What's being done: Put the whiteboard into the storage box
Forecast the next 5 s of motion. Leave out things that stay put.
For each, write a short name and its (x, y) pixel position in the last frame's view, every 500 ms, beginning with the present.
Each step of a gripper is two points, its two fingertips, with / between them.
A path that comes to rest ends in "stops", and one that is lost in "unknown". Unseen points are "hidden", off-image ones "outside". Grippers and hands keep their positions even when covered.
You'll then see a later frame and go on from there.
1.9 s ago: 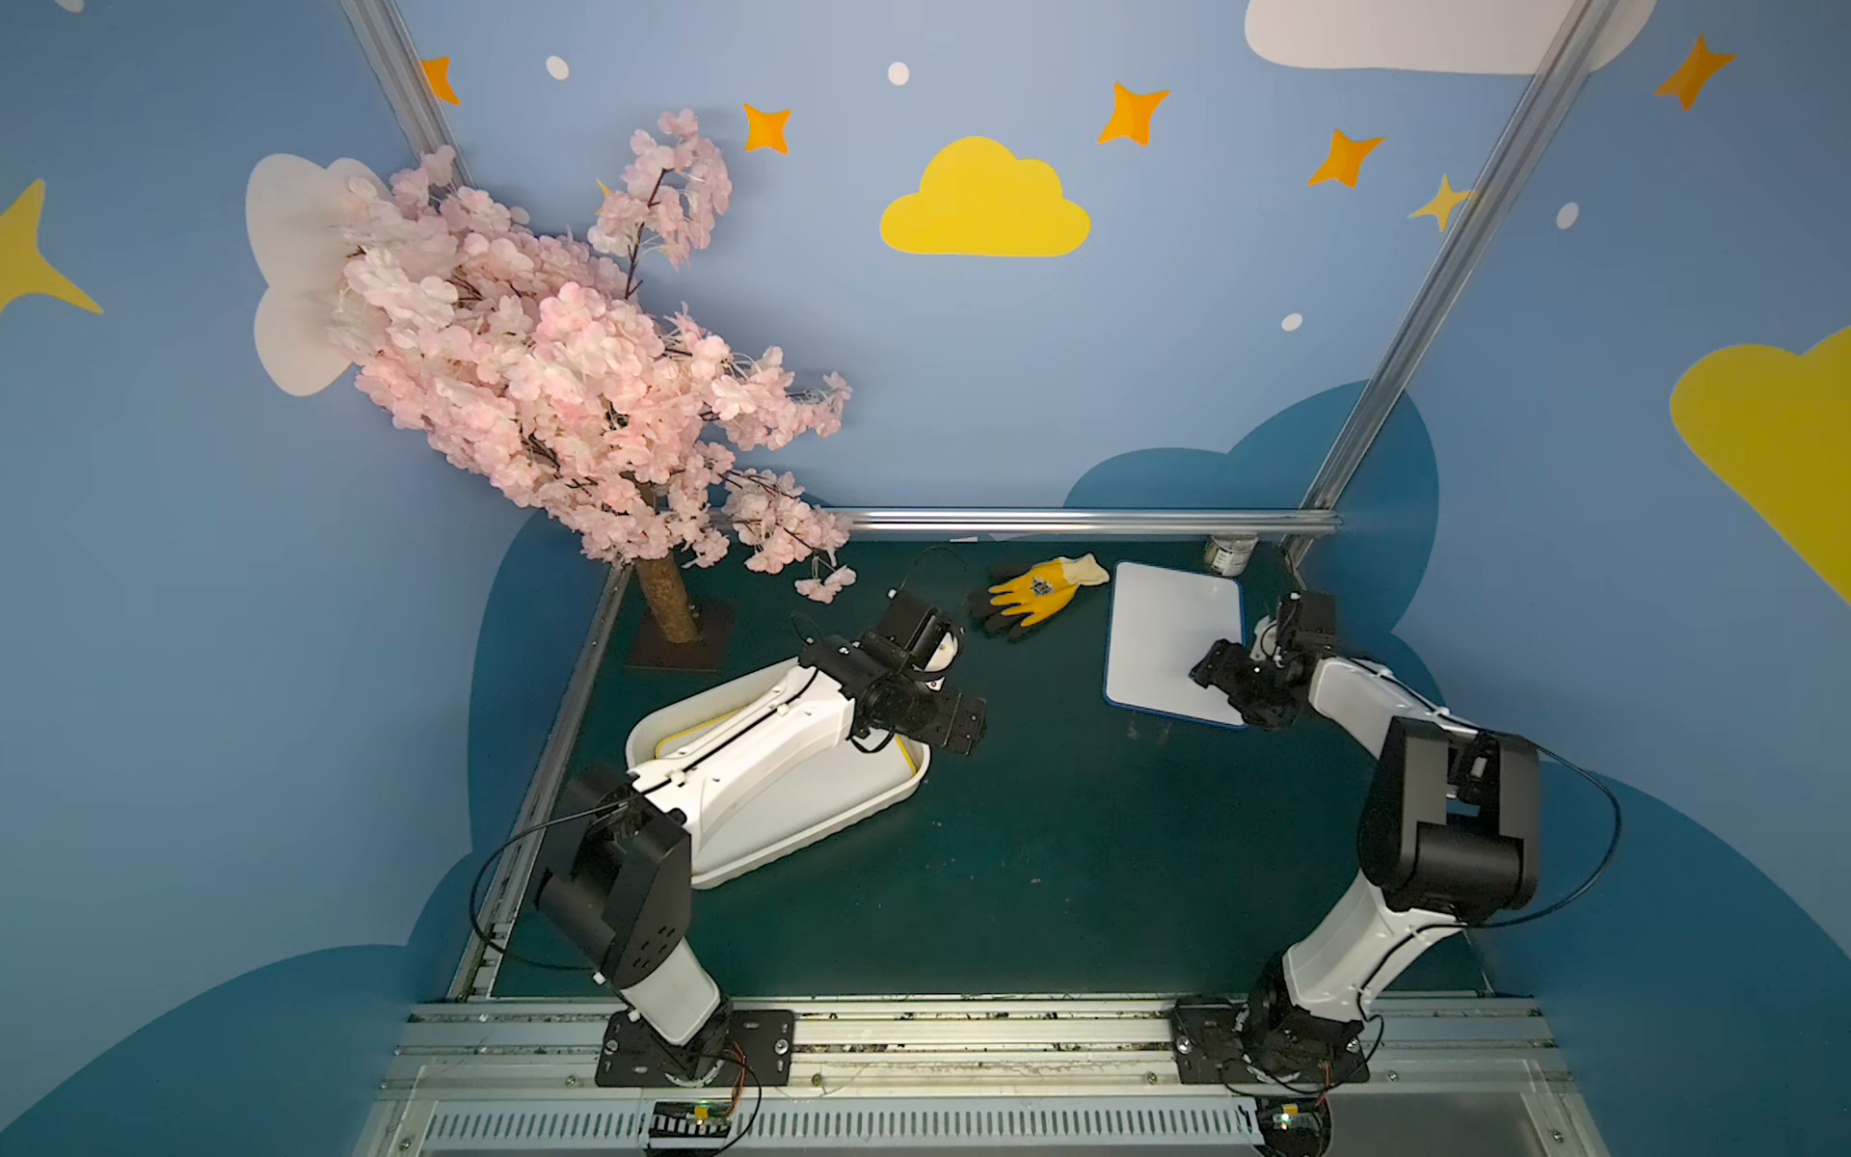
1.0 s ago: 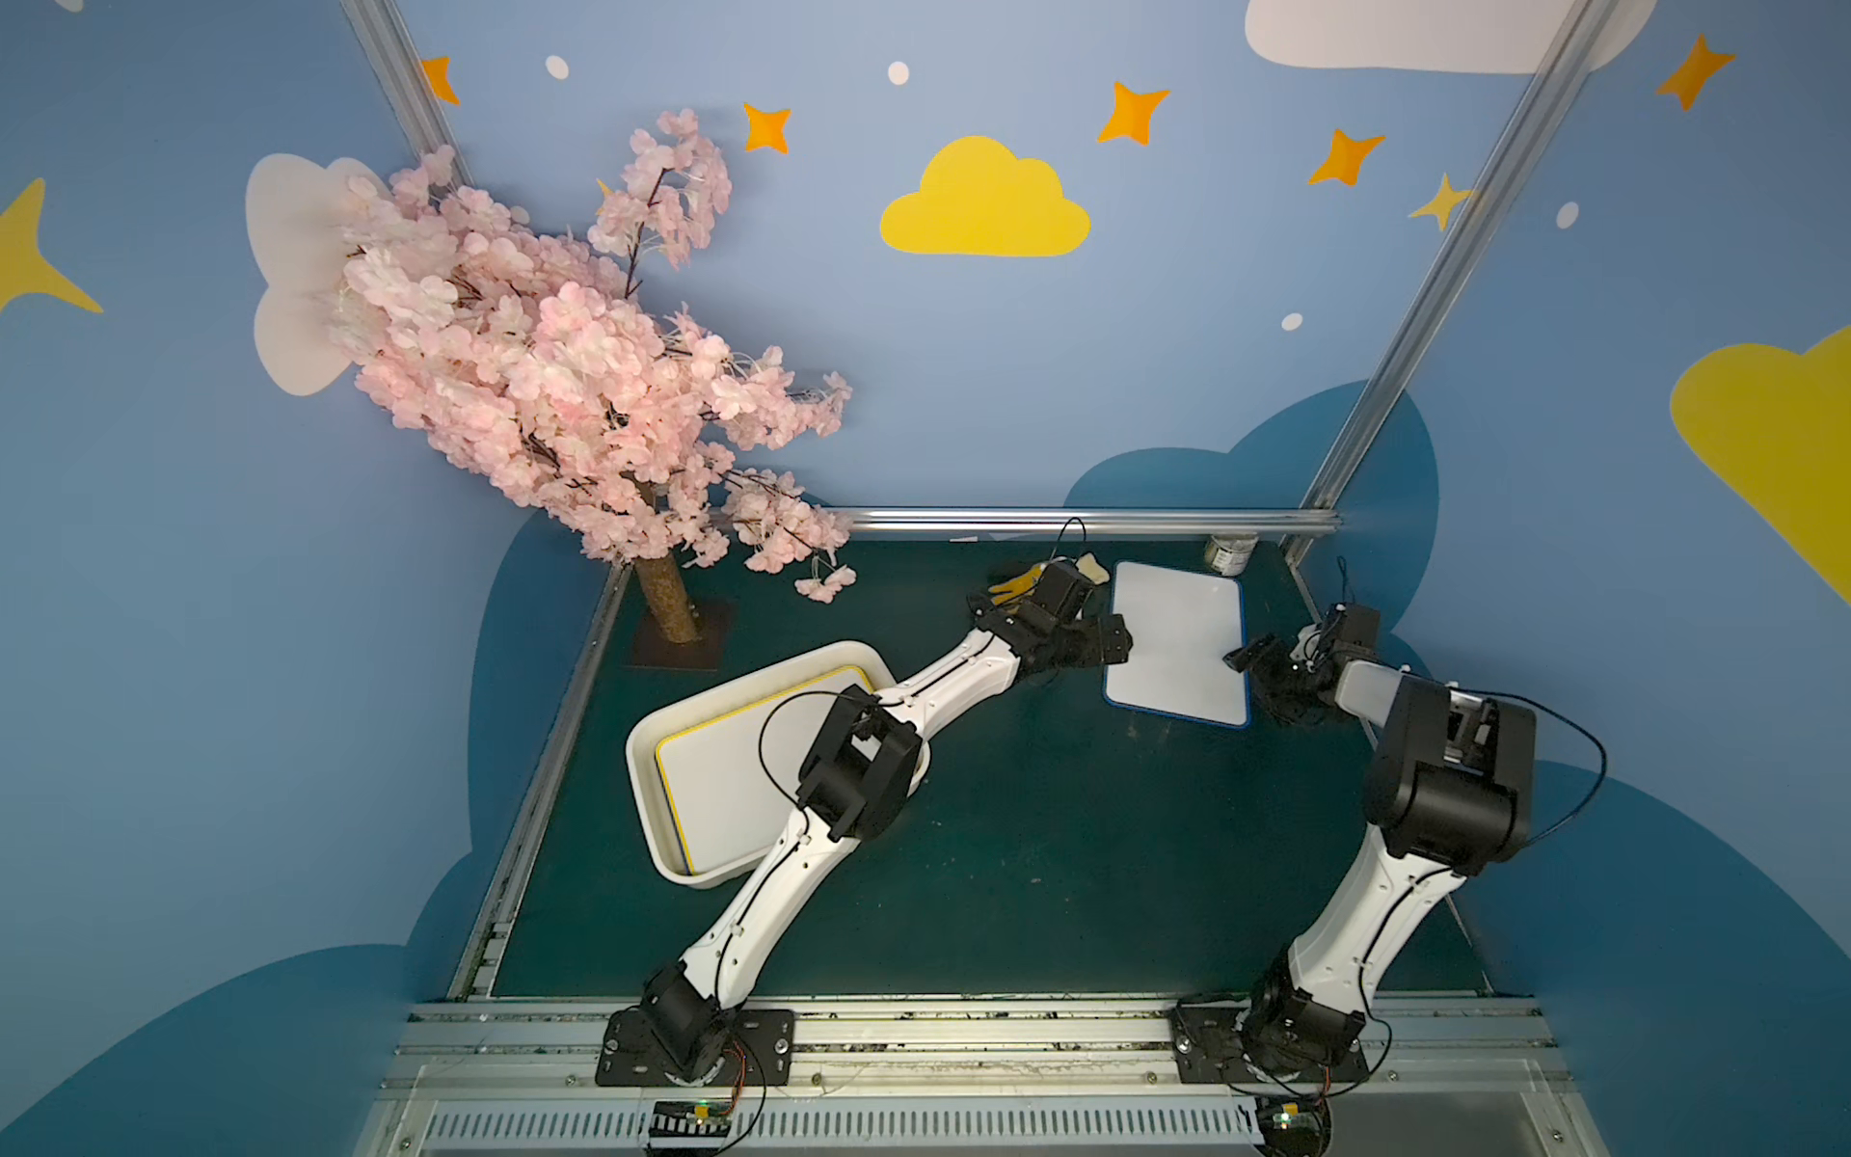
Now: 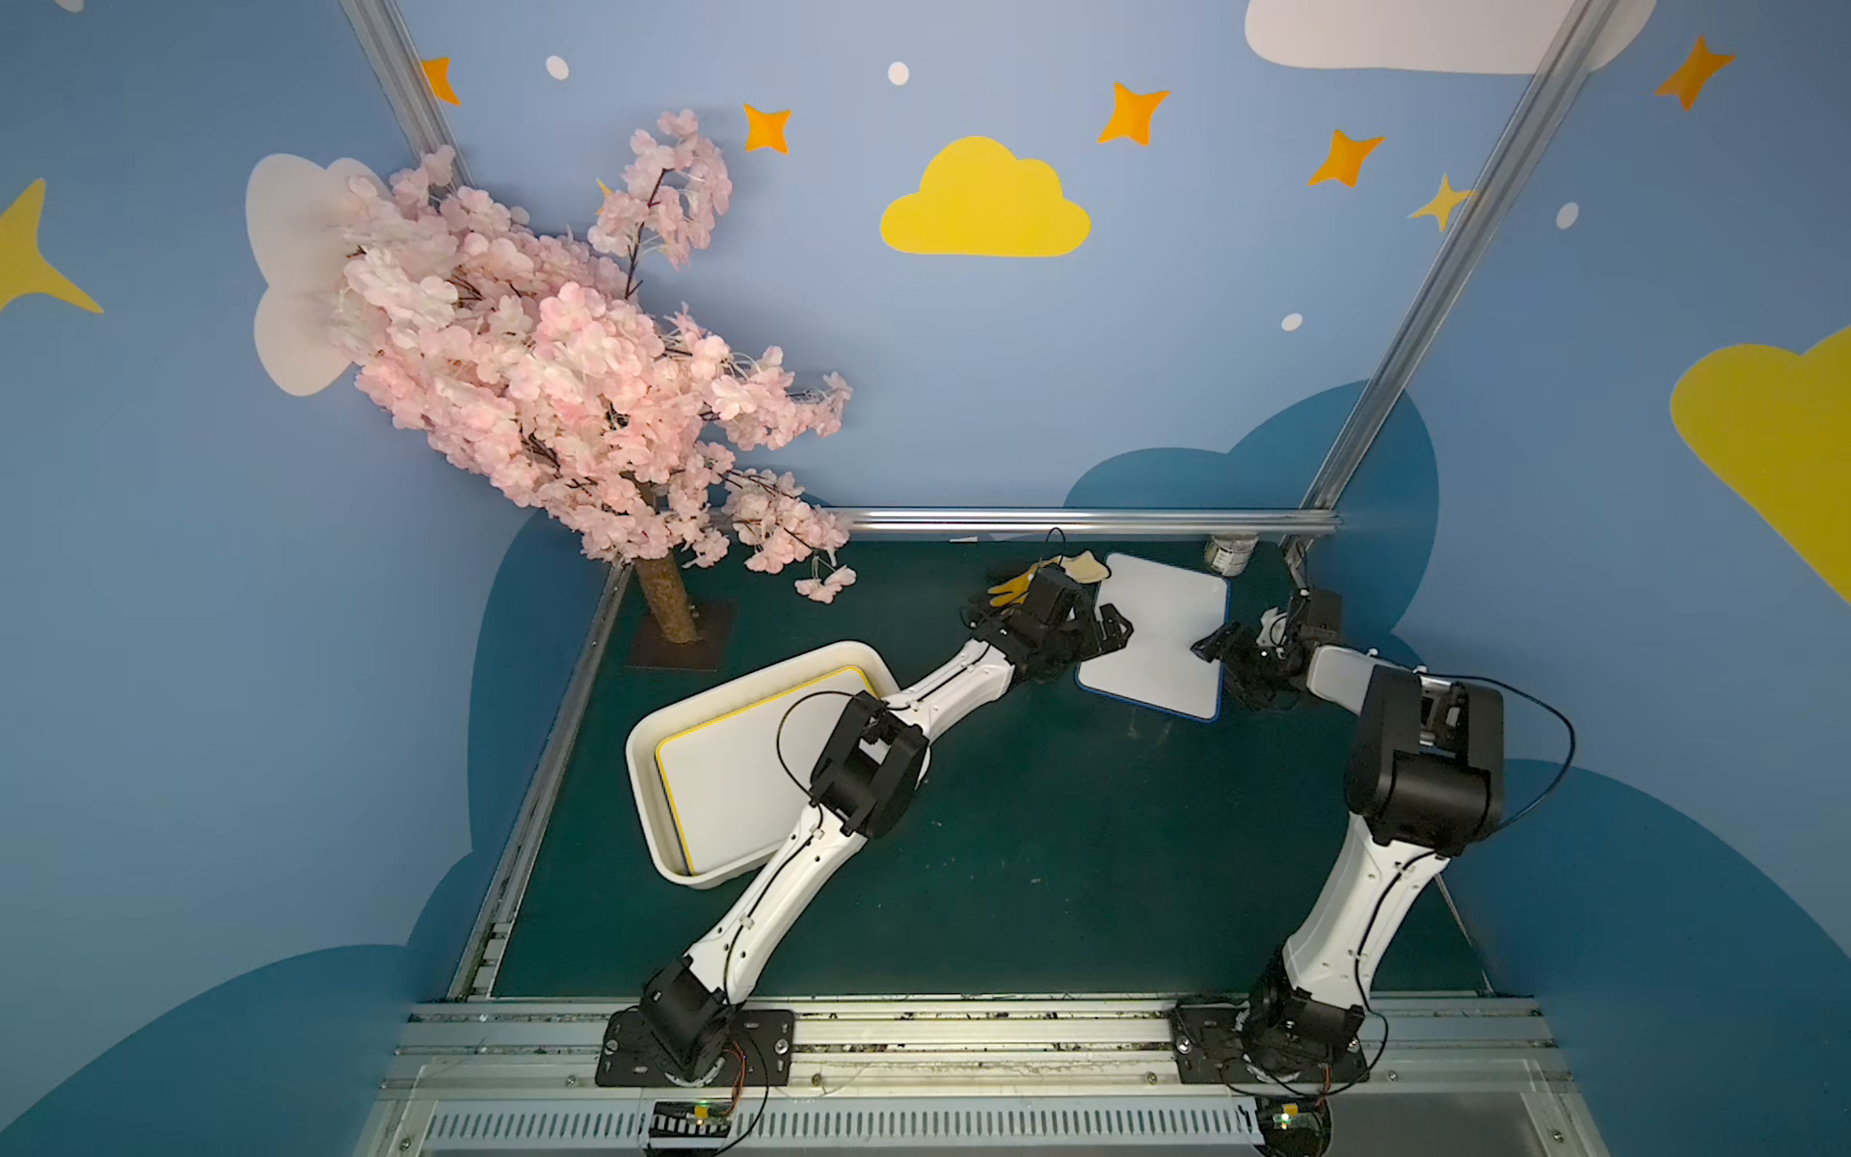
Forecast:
blue-framed whiteboard: (1157, 633) (1134, 663) (1102, 701) stops
robot's left gripper: (1079, 645)/(1130, 627) (1056, 674)/(1110, 656) (1016, 711)/(1074, 693) (1005, 687)/(1060, 667) (1022, 731)/(1086, 708) (1014, 770)/(1075, 737) (1012, 769)/(1068, 733) (1013, 766)/(1069, 729) (1012, 765)/(1067, 727) (1009, 758)/(1064, 721) (1003, 743)/(1057, 708)
robot's right gripper: (1192, 647)/(1219, 681) (1171, 675)/(1198, 709) (1106, 758)/(1137, 796) (1090, 760)/(1126, 797) (1143, 651)/(1184, 681) (1128, 619)/(1168, 634) (1122, 623)/(1160, 639) (1120, 638)/(1158, 655) (1121, 651)/(1159, 669) (1123, 673)/(1161, 692) (1122, 696)/(1161, 715)

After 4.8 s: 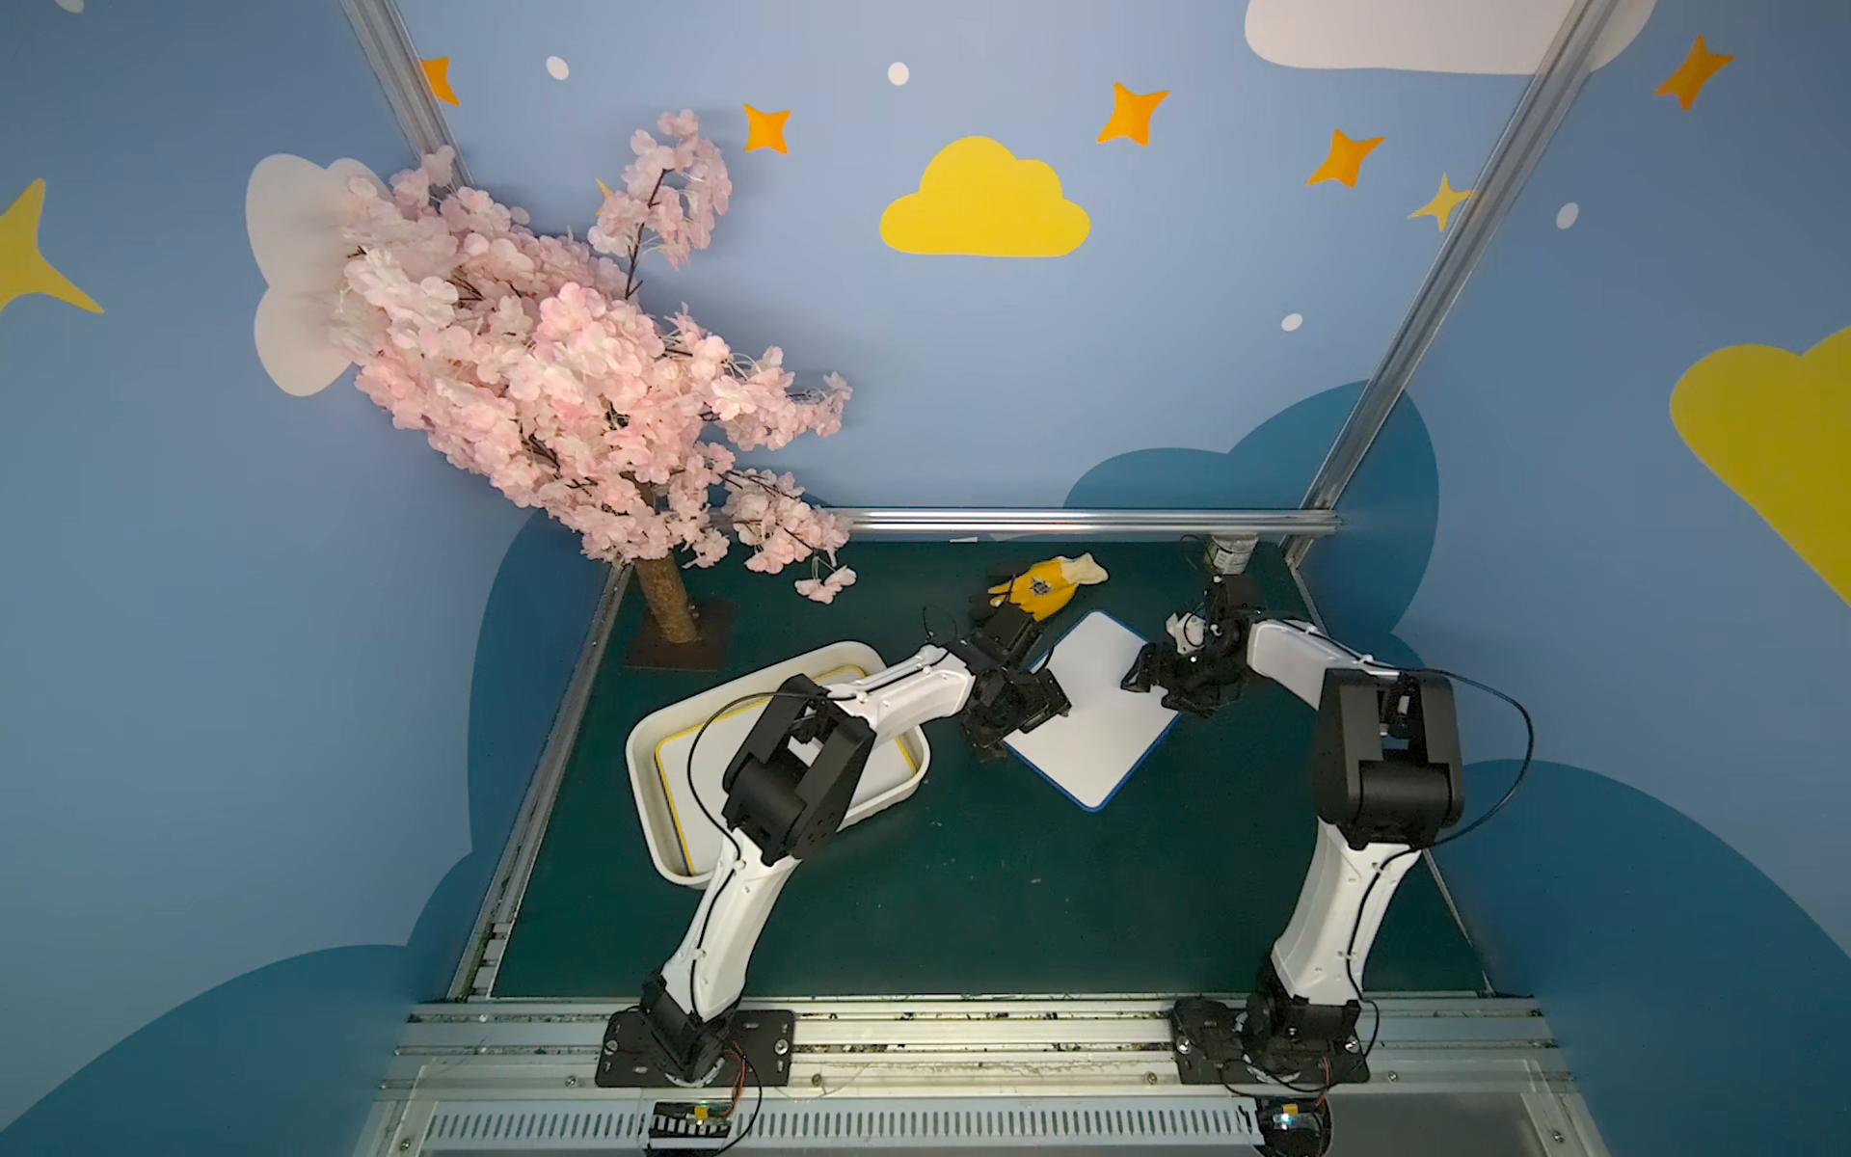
blue-framed whiteboard: (1096, 709) (1099, 706) (1099, 706) (1099, 706) (1099, 706) (1091, 718) (1082, 732) (1074, 745) stops
robot's left gripper: (1004, 747)/(1059, 711) (1000, 737)/(1053, 701) (999, 737)/(1051, 700) (1000, 737)/(1051, 699) (1000, 737)/(1051, 699) (996, 734)/(1046, 695) (979, 722)/(1031, 686) (964, 708)/(1020, 681) (961, 708)/(1022, 697) stops
robot's right gripper: (1122, 685)/(1161, 705) (1129, 712)/(1169, 733) (1177, 606)/(1219, 631) (1187, 612)/(1222, 644) (1162, 610)/(1194, 641) (1153, 649)/(1188, 678) (1153, 715)/(1196, 745) (1129, 756)/(1176, 783) stops

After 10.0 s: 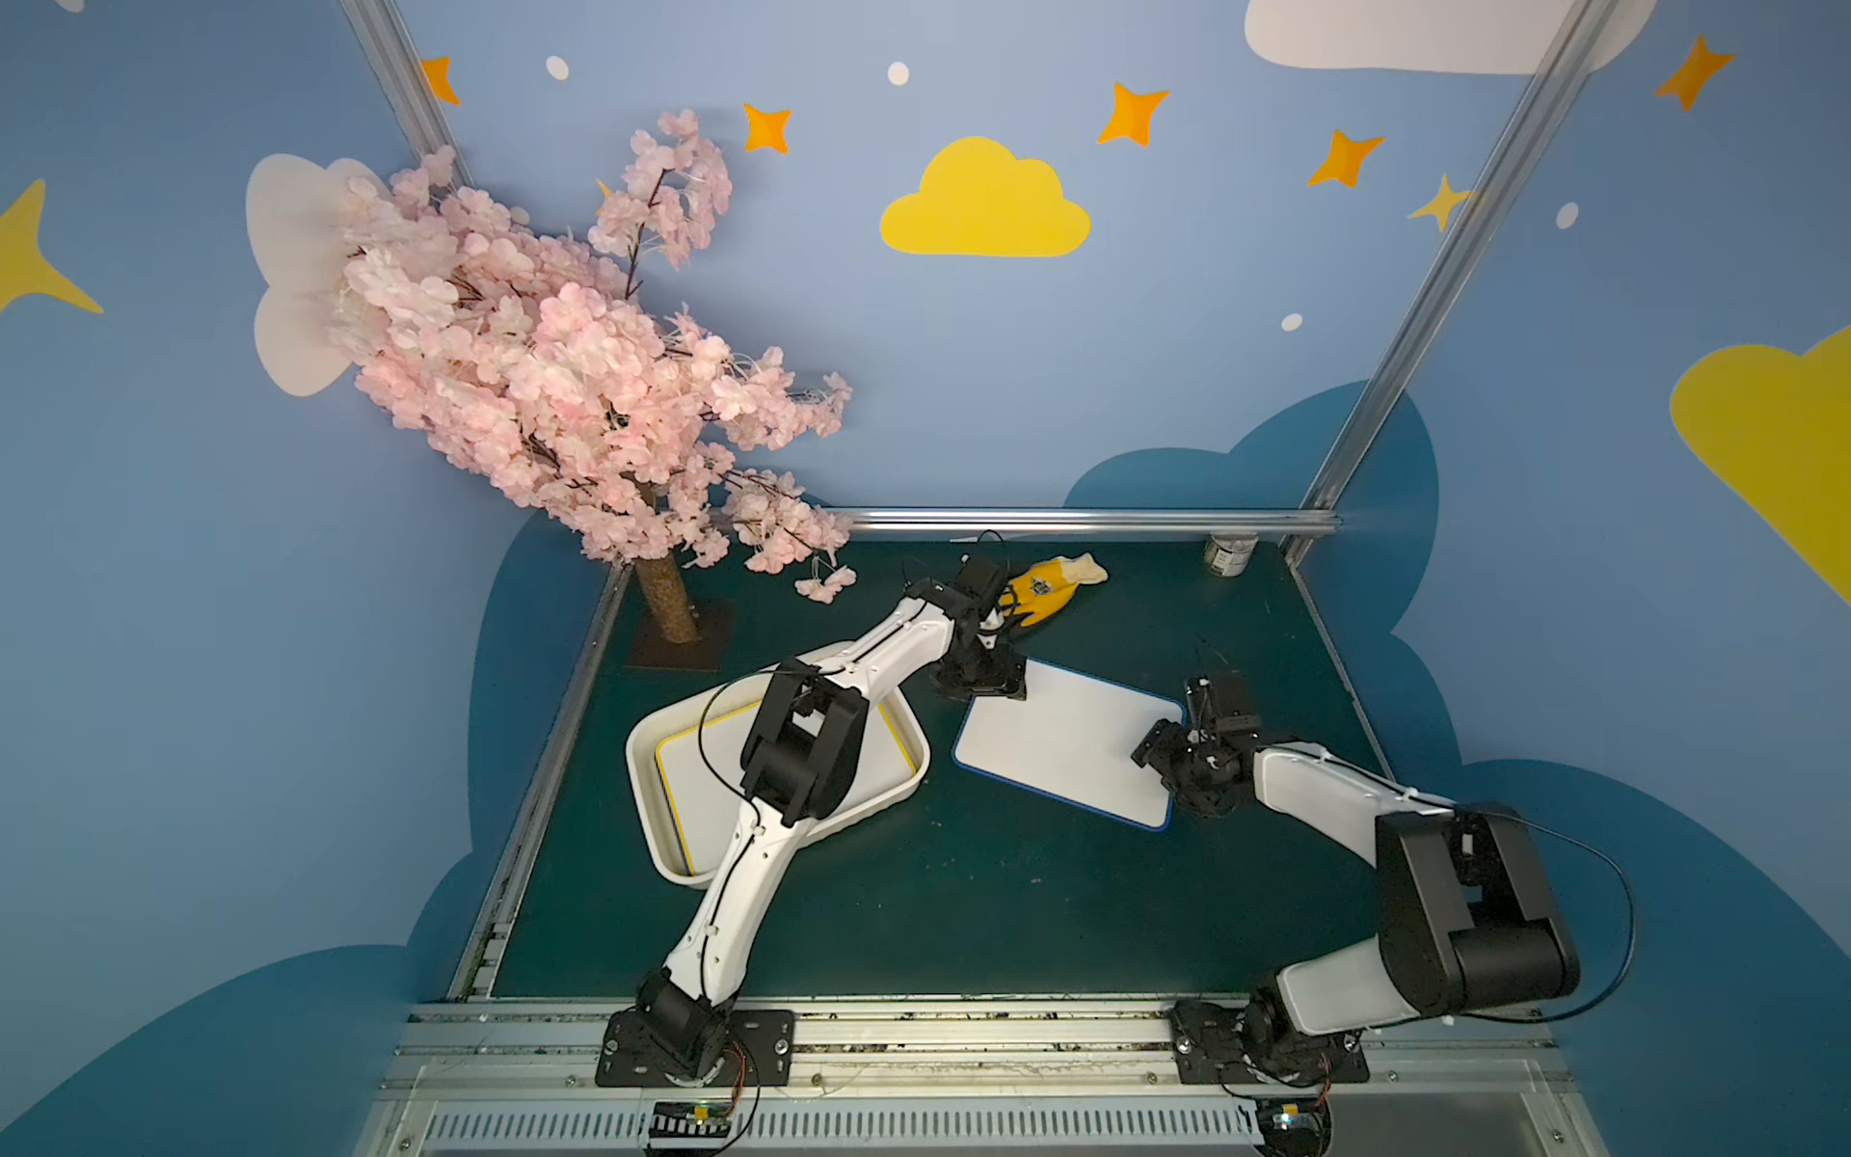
blue-framed whiteboard: (1073, 738) (1073, 738) (1070, 738) (1070, 742) (1070, 743) (1069, 743) (1067, 733) (1067, 706) (1059, 684) stops
robot's left gripper: (976, 699)/(1026, 698) (974, 697)/(1012, 673) (974, 696)/(1005, 665) (970, 705)/(1012, 687) (971, 707)/(1019, 709) (971, 709)/(1017, 703) (969, 708)/(1006, 685) (1002, 702)/(1035, 677) (1002, 680)/(1035, 655) stops
robot's right gripper: (1132, 762)/(1170, 797) (1132, 762)/(1169, 797) (1135, 760)/(1169, 797) (1136, 759)/(1170, 797) (1130, 764)/(1169, 796) (1133, 768)/(1169, 797) (1138, 773)/(1168, 797) (1131, 755)/(1157, 778) (1120, 735)/(1144, 757) stops

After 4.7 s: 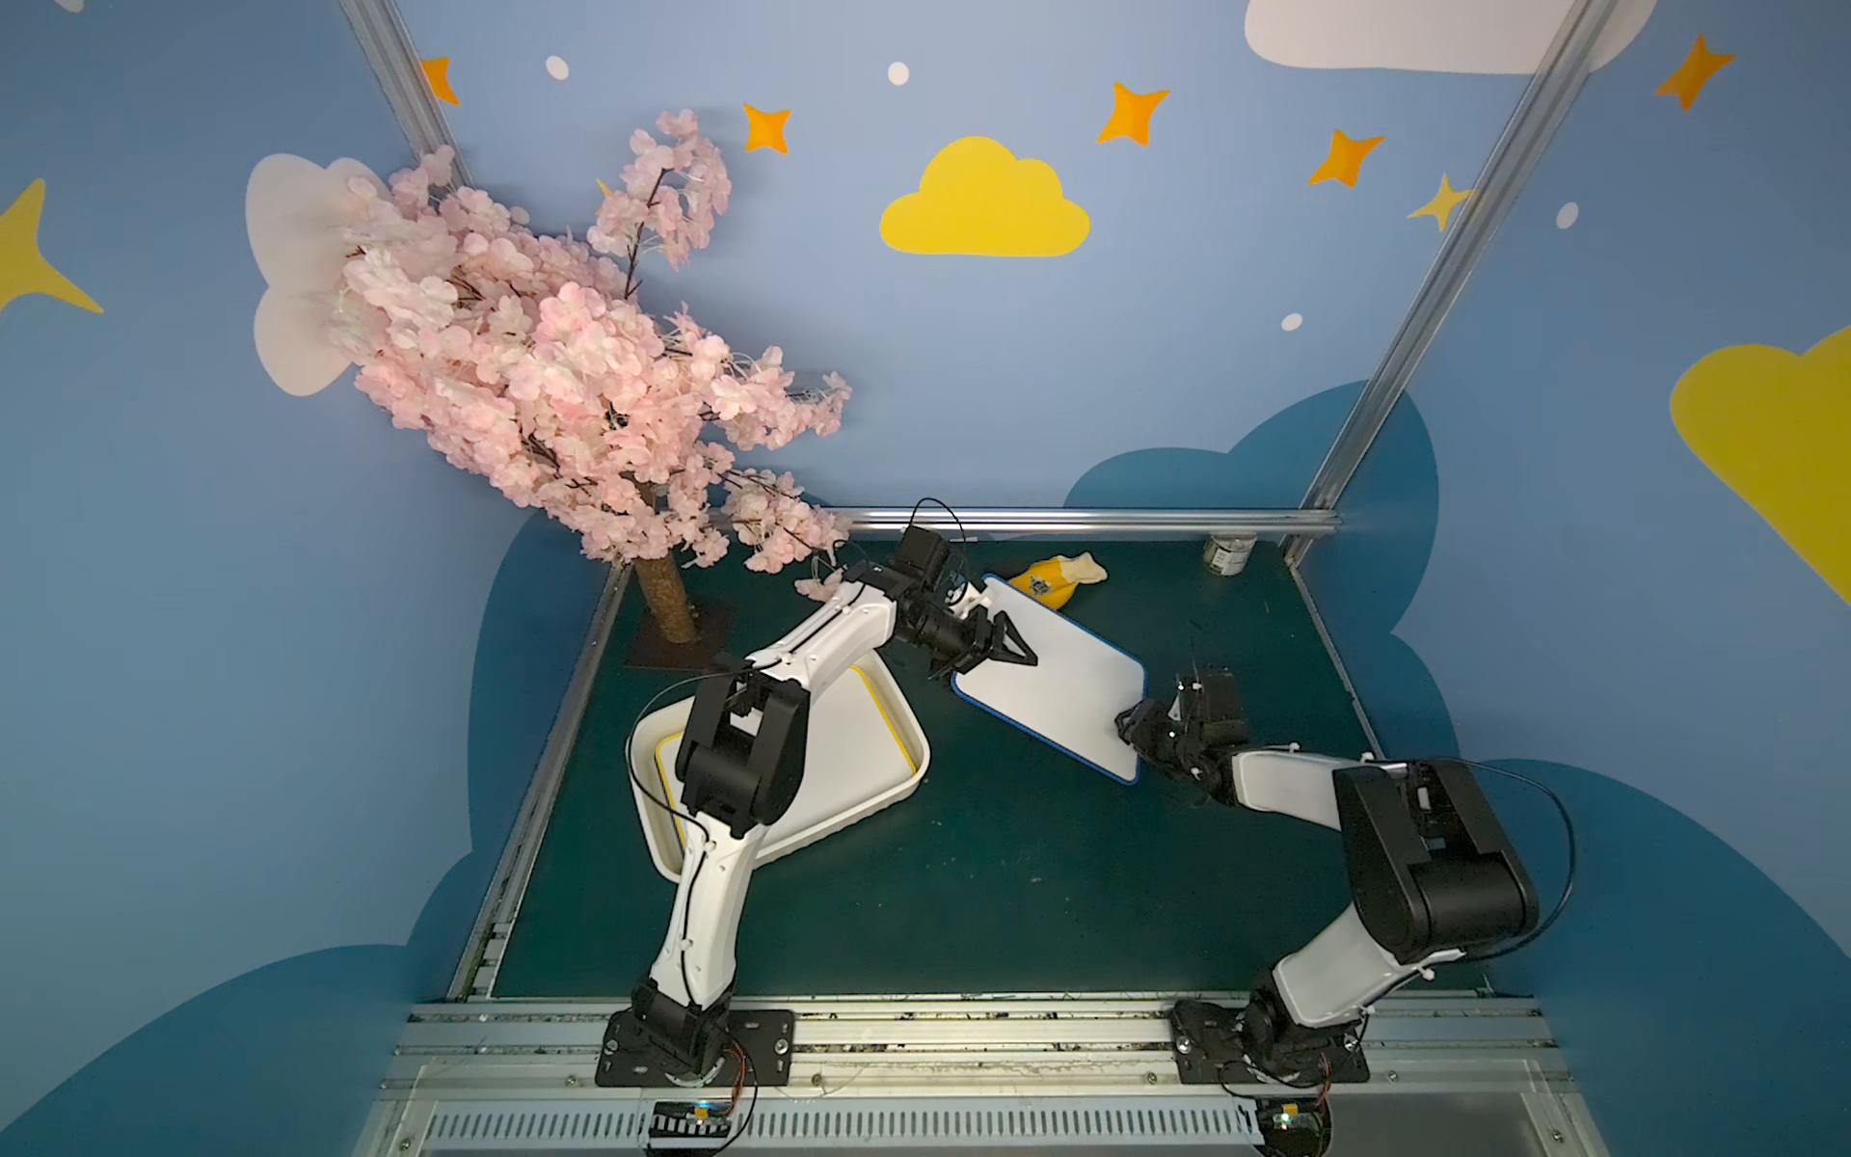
blue-framed whiteboard: (1053, 674) (1050, 671) (1053, 670) (1057, 669) (1049, 667) (982, 654) (857, 654) (785, 675) (804, 695) (841, 709) (862, 719)
white storage box: (778, 761) (778, 761) (778, 761) (778, 761) (778, 761) (778, 761) (778, 761) (778, 761) (789, 761) (831, 756) (859, 752)
robot's left gripper: (999, 683)/(1034, 659) (996, 673)/(1025, 653) (999, 669)/(1012, 661) (1005, 662)/(1010, 659) (1008, 671)/(1010, 670) (947, 679)/(949, 678) (812, 693)/(814, 691) (752, 720)/(754, 718) (778, 729)/(780, 727) (805, 739)/(807, 737) (830, 758)/(832, 756)
robot's right gripper: (1115, 729)/(1139, 749) (1113, 727)/(1136, 747) (1114, 727)/(1135, 746) (1114, 744)/(1135, 763) (1134, 761)/(1164, 780) (1139, 716)/(1174, 730) (1020, 725)/(1058, 726) (919, 737)/(953, 731) (917, 735)/(922, 734) (983, 747)/(987, 747) (995, 751)/(1015, 754)

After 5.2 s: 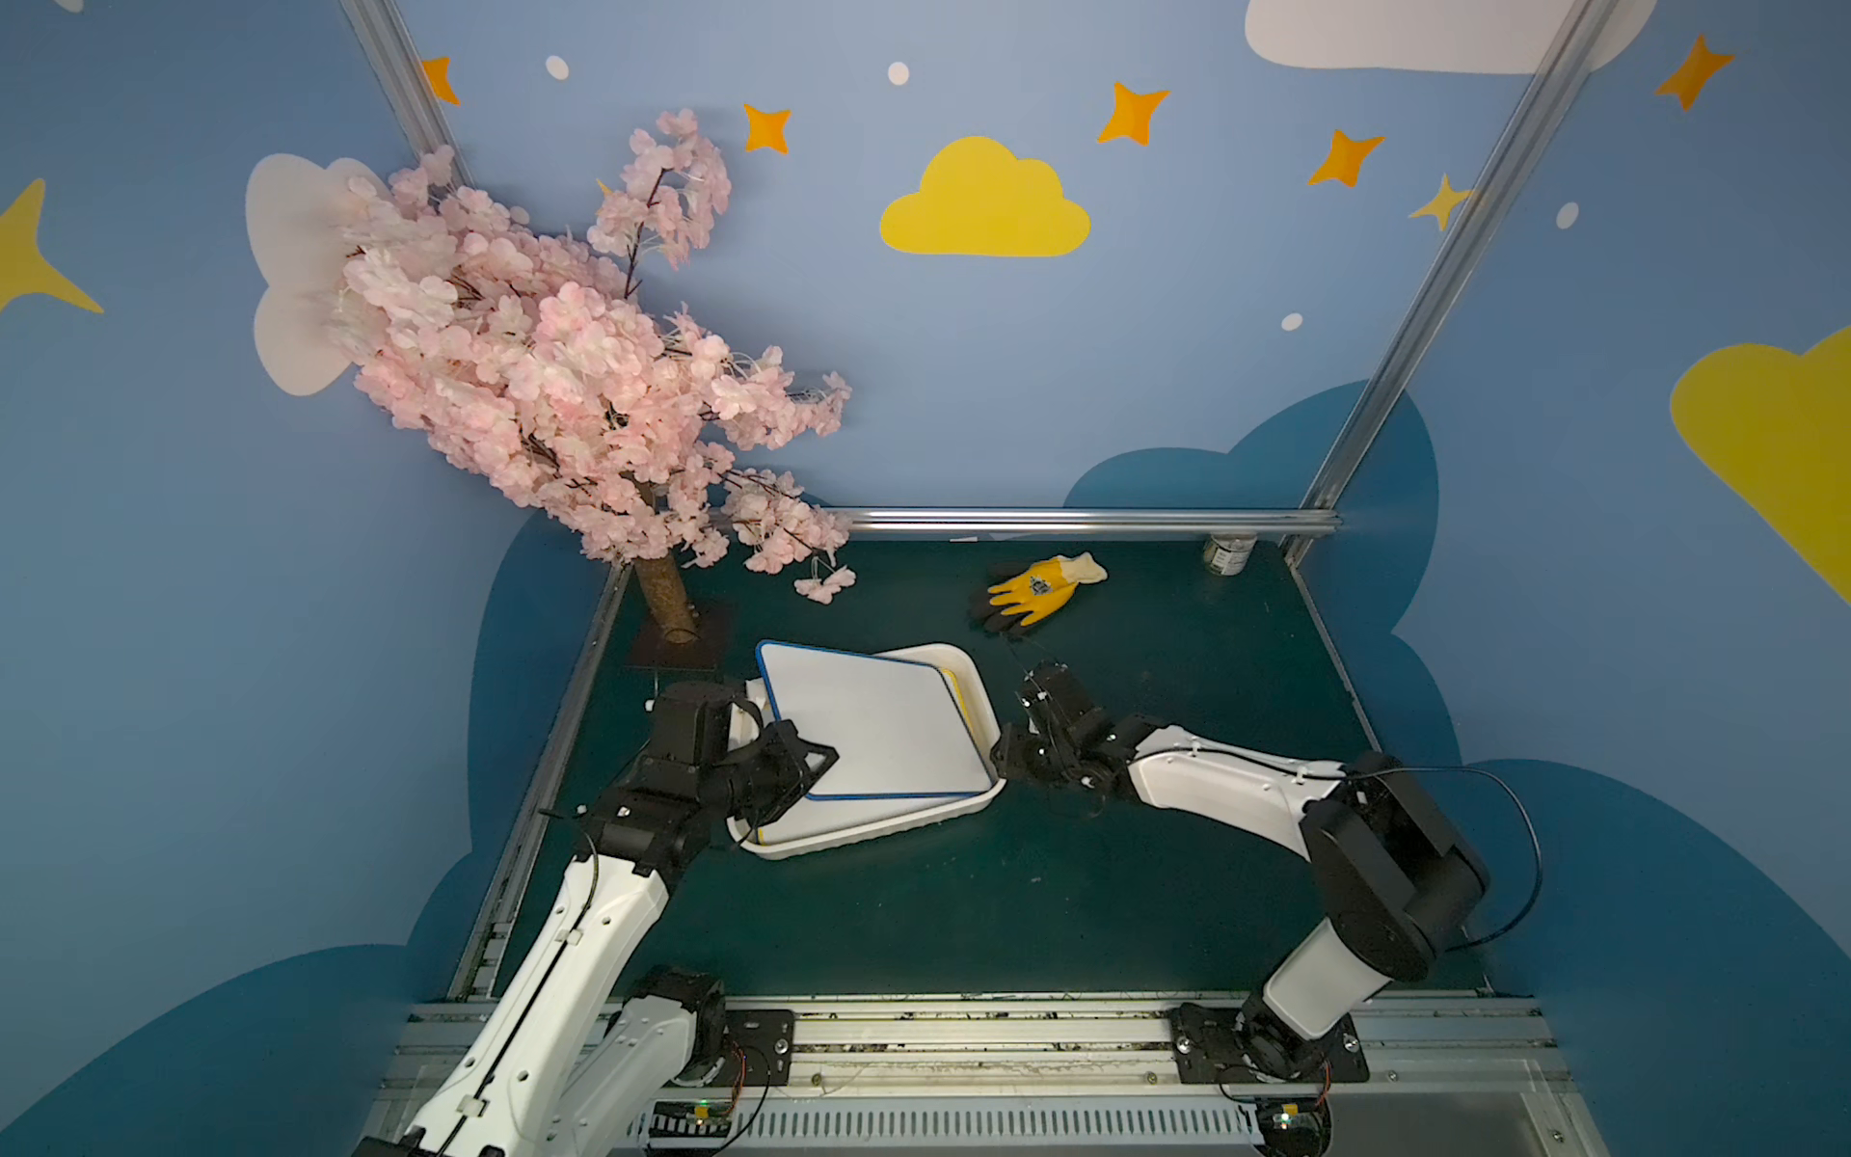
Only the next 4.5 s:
robot's left gripper: (835, 757)/(836, 756) (826, 765)/(831, 759) (793, 780)/(811, 756) (787, 815)/(813, 776) (761, 819)/(808, 767) (733, 763)/(797, 727) (701, 714)/(774, 701) (708, 710)/(776, 707) stops
robot's right gripper: (996, 751)/(1023, 757) (1002, 746)/(1036, 753) (1003, 742)/(1037, 749) (1001, 746)/(1040, 752) (1003, 749)/(1052, 752) (1045, 729)/(1106, 726) (1150, 669)/(1220, 676) (1197, 710)/(1265, 725) (1185, 706)/(1252, 714) (1180, 697)/(1247, 703)

